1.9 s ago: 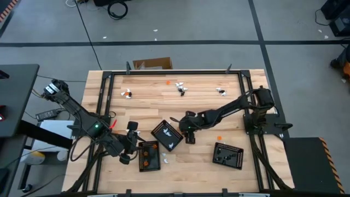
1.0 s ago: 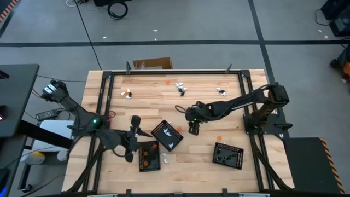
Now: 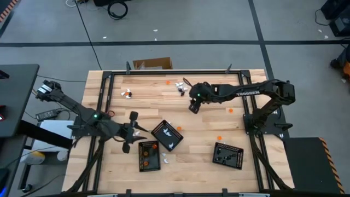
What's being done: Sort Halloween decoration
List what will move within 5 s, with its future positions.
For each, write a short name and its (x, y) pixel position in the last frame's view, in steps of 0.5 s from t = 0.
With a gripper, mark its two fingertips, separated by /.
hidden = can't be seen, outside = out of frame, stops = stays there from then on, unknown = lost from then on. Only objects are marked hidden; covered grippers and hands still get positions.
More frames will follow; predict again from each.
white ghost figurine: (180, 88) hidden hidden hidden hidden hidden hidden hidden hidden hidden (172, 97)
robot's left gripper: (149, 131)/(147, 138) (148, 118)/(148, 124) (149, 111)/(149, 117) (148, 103)/(149, 109) stops
robot's right gripper: (190, 100)/(194, 94) (185, 95)/(189, 89) (179, 88)/(183, 83) (180, 89)/(183, 84) (179, 90)/(182, 85) (179, 91)/(180, 89) (178, 96)/(178, 96) (173, 101)/(174, 97) (176, 101)/(177, 95) (177, 99)/(178, 97) (178, 98)/(178, 98)

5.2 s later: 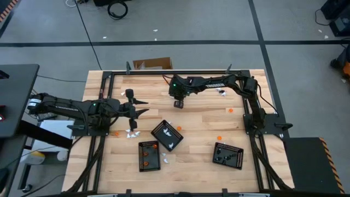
robot's right gripper: (174, 98)/(174, 95) (172, 100)/(174, 95) (181, 101)/(183, 96) (182, 104)/(183, 100) (186, 104)/(187, 104) (197, 115)/(197, 115) (218, 138)/(218, 138) (226, 154)/(228, 152) (225, 128)/(228, 126) (228, 116)/(233, 114) (228, 111)/(234, 108)

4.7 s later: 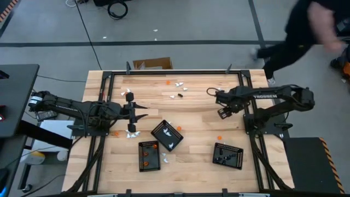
robot's left gripper: (148, 108)/(148, 114) (148, 108)/(148, 114) (147, 108)/(148, 114) (147, 108)/(148, 114) (147, 108)/(148, 114) (147, 108)/(148, 114) (147, 108)/(148, 114) (147, 108)/(148, 114) (147, 108)/(148, 114) (145, 115)/(144, 122) (141, 126)/(139, 132)
robot's right gripper: (229, 114)/(234, 111) (229, 113)/(234, 110) (230, 113)/(231, 112) (226, 111)/(228, 110) (220, 107)/(225, 103) (218, 104)/(222, 101) (218, 104)/(221, 102) (209, 103)/(212, 101) (185, 121)/(186, 119) (157, 147)/(158, 144) (151, 155)/(152, 150)

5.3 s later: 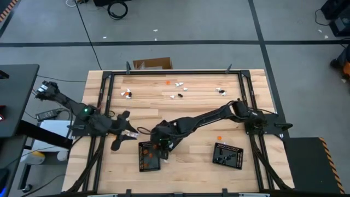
small orange pumpkin: (150, 155) (144, 152) stops
robot's left gripper: (138, 133)/(137, 139) (135, 141)/(132, 147) (137, 135)/(136, 141) stops
robot's right gripper: (156, 149)/(157, 142) (165, 156)/(165, 148) (166, 164)/(167, 157) (167, 163)/(169, 155) (162, 169)/(164, 160) (162, 168)/(163, 161) (163, 165)/(163, 163) (163, 164)/(163, 164) (160, 166)/(160, 163) stops

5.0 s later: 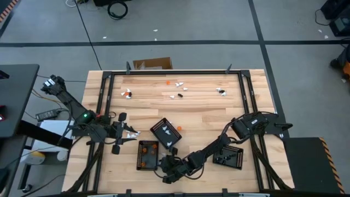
robot's right gripper: (159, 166)/(160, 162) (161, 165)/(162, 162) (164, 150)/(165, 148) (164, 139)/(166, 135) (169, 140)/(172, 133) (177, 115)/(179, 110) (176, 99)/(179, 94) (181, 86)/(184, 82) (184, 90)/(187, 86) (183, 92)/(185, 88) (184, 89)/(185, 88)

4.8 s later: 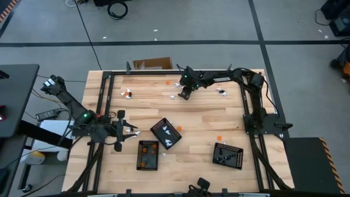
robot's right gripper: (184, 90)/(185, 88) (184, 89)/(184, 89) (179, 89)/(179, 88) (180, 90)/(183, 86) (180, 92)/(183, 88) (184, 94)/(186, 91) (184, 93)/(184, 93) (181, 98)/(182, 98) (198, 100)/(199, 98) (170, 81)/(171, 79) (153, 83)/(153, 81)

